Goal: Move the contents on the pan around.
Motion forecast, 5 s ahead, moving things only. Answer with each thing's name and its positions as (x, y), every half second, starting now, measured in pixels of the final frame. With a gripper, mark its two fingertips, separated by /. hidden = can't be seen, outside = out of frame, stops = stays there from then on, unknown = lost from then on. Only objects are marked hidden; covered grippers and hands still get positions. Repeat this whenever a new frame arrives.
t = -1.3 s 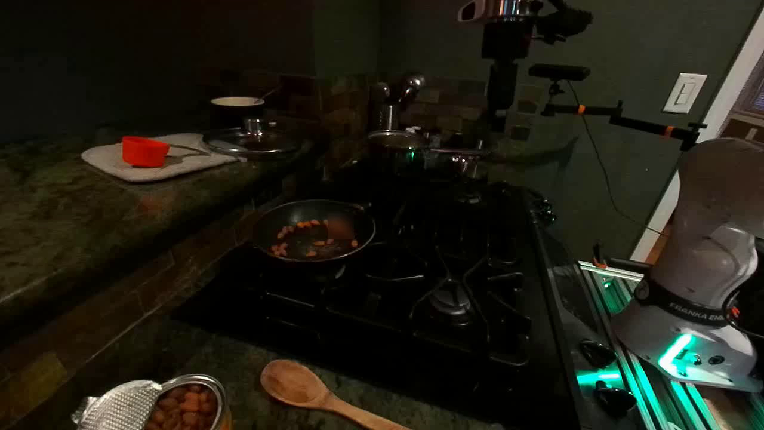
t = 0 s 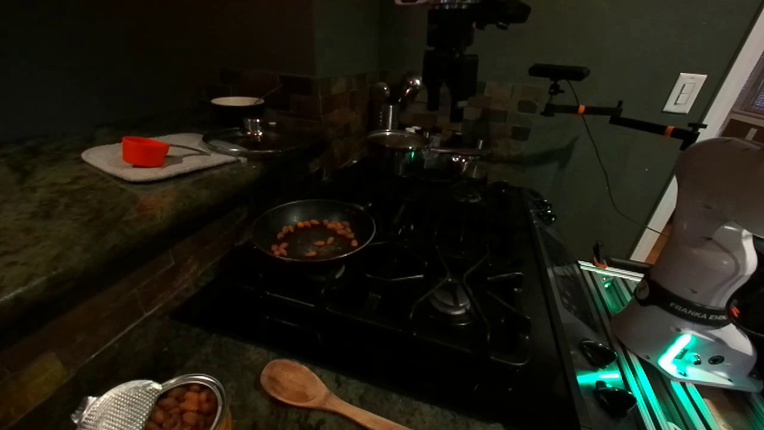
black frying pan: (316, 228) (316, 228) (316, 228) (316, 228) (316, 228) (316, 228) (315, 227) (324, 220) (336, 216) (338, 218) (331, 222)
brown nuts: (315, 237) (315, 237) (315, 237) (315, 237) (315, 237) (315, 237) (314, 234) (323, 225) (336, 220) (318, 245) (304, 246)
gripper: (434, 110)/(455, 122) (391, 131)/(420, 143) (385, 139)/(414, 150) (375, 159)/(410, 166) (367, 170)/(401, 179) (364, 185)/(389, 193) (369, 192)/(381, 195) (378, 173)/(391, 177) (393, 154)/(406, 157) (396, 153)/(409, 156) (392, 165)/(405, 167)

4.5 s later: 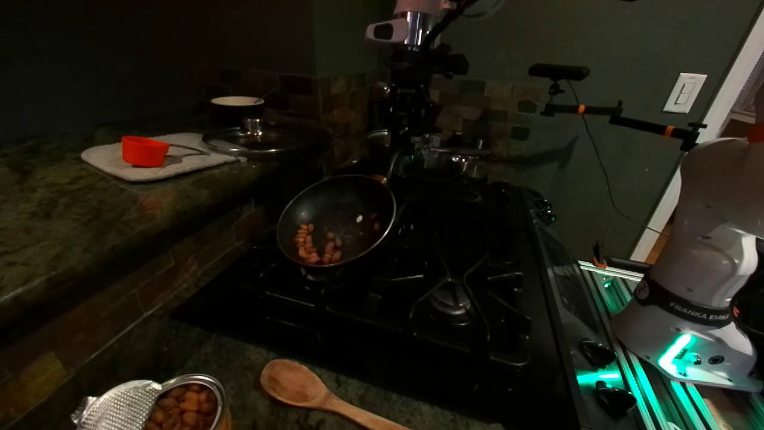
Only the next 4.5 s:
black frying pan: (339, 217) (331, 222) (327, 220) (322, 218) (319, 216) (318, 219) (317, 224) (324, 225) (330, 229) (332, 232)
brown nuts: (319, 245) (305, 246) (306, 238) (308, 229) (312, 221) (317, 224) (309, 233) (313, 237) (320, 240) (322, 242)
gripper: (396, 153)/(409, 156) (392, 163)/(405, 166) (394, 195)/(405, 197) (391, 212)/(402, 214) (388, 213)/(399, 215) (388, 212)/(399, 214) (383, 197)/(395, 199) (383, 182)/(396, 185) (390, 191)/(403, 193) (380, 175)/(409, 182)

